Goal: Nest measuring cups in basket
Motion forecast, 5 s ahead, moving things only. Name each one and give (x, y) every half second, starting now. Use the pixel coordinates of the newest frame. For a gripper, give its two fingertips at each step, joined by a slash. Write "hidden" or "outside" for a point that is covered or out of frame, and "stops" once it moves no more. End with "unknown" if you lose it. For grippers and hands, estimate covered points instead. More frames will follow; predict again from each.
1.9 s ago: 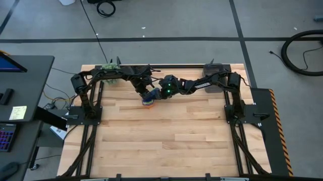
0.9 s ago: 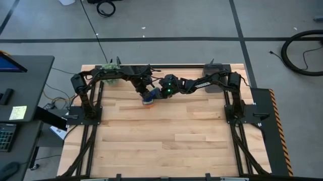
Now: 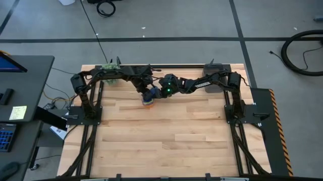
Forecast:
robot's left gripper: (148, 95)/(150, 98) (147, 96)/(149, 98) (147, 95)/(149, 98) (149, 95)/(151, 98) (150, 95)/(152, 98) (149, 96)/(151, 99) (148, 95)/(150, 98) (148, 94)/(149, 98) (148, 94)/(149, 97) (150, 90)/(151, 94) (146, 86)/(148, 89)

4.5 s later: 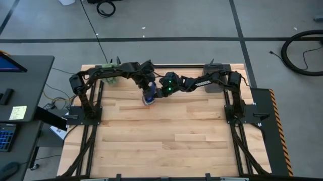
stack of colorful measuring cups: (149, 96) (150, 95) (151, 94) (151, 93) (152, 92) (152, 92) (153, 92) (153, 92) (153, 94) (152, 93) (158, 91)
robot's left gripper: (150, 90)/(151, 94) (146, 86)/(148, 89) (143, 75)/(145, 79) (138, 54)/(141, 57) (131, 51)/(134, 54) (130, 52)/(133, 55) (129, 53)/(133, 56) stops
robot's right gripper: (152, 97)/(154, 96) (152, 96)/(154, 96) (153, 94)/(155, 94) (153, 94)/(155, 94) (154, 93)/(156, 93) (155, 92)/(156, 92) (155, 92)/(156, 92) (156, 92)/(157, 92) (156, 93)/(157, 93) (155, 92)/(156, 92) (160, 91)/(161, 90)

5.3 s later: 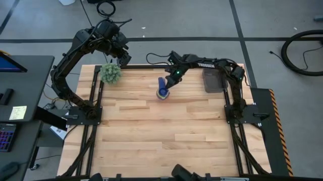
stack of colorful measuring cups: (163, 90) (168, 89) (176, 83) (185, 77) (194, 70) (196, 69) (198, 69) (197, 69) (196, 68) stops
robot's left gripper: (128, 55)/(131, 58) (128, 55)/(131, 58) (128, 55)/(131, 58) (128, 55)/(131, 58) (130, 53)/(133, 57) (131, 51)/(134, 55) (132, 48)/(135, 52) (131, 46)/(134, 50) (136, 44)/(139, 48) (146, 47)/(149, 51) (161, 52)/(164, 55)
robot's right gripper: (164, 89)/(166, 89) (169, 88)/(171, 88) (173, 84)/(174, 84) (187, 77)/(188, 76) (196, 70)/(198, 70) (197, 69)/(200, 69) (199, 67)/(202, 68) (198, 67)/(201, 68) (197, 67)/(200, 68) (196, 67)/(199, 68) (194, 69)/(197, 70)

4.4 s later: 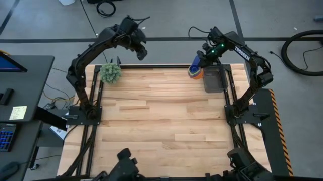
stack of colorful measuring cups: (196, 68) (194, 69) (192, 69) (192, 69) (192, 69) (196, 73) (202, 74) (206, 75) (206, 74) (209, 74) (211, 75)
robot's left gripper: (144, 48)/(146, 52) (160, 51)/(162, 53) (166, 63)/(168, 66) (168, 66)/(170, 69) (171, 70)/(173, 73) (171, 70)/(173, 73) (171, 70)/(173, 73) (171, 70)/(172, 73) (169, 69)/(170, 72) (166, 66)/(168, 69) (166, 66)/(168, 69)
robot's right gripper: (197, 67)/(199, 68) (195, 68)/(197, 69) (194, 68)/(196, 69) (193, 67)/(196, 68) (193, 67)/(196, 68) (197, 71)/(200, 72) (204, 71)/(206, 72) (207, 72)/(209, 73) (207, 73)/(209, 75) (210, 73)/(212, 75) (214, 74)/(216, 76)

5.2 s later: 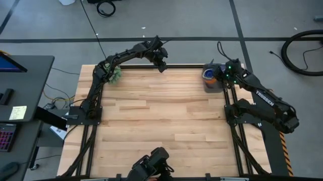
robot's left gripper: (166, 66)/(168, 68) (166, 66)/(168, 68) (166, 66)/(168, 68) (166, 66)/(168, 68) (166, 66)/(168, 68) (166, 66)/(168, 68) (166, 66)/(168, 68) (166, 66)/(168, 68) (174, 67)/(175, 70) (185, 65)/(187, 66) (190, 69)/(191, 70)
robot's right gripper: (212, 75)/(214, 77) (212, 75)/(214, 77) (210, 78)/(212, 80) (209, 79)/(211, 82) (209, 79)/(211, 82) (206, 81)/(208, 84) (207, 79)/(208, 83) (210, 80)/(212, 84) (218, 71)/(220, 74) (213, 73)/(215, 74) (211, 80)/(214, 81)

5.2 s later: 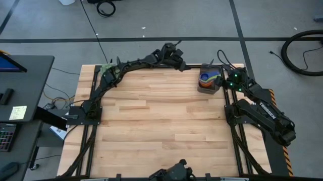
gray plastic basket: (209, 79) (210, 79) (210, 78) (210, 78) (210, 78) (210, 79) (210, 81) (209, 85) stops
robot's right gripper: (214, 81)/(217, 82) (213, 84)/(217, 84) (211, 82)/(215, 82) (209, 80)/(213, 80) (206, 86)/(209, 86) (207, 87)/(211, 86) (207, 91)/(211, 90) (206, 98)/(209, 96) (212, 82)/(216, 80) (215, 80)/(219, 79) (212, 78)/(215, 75)

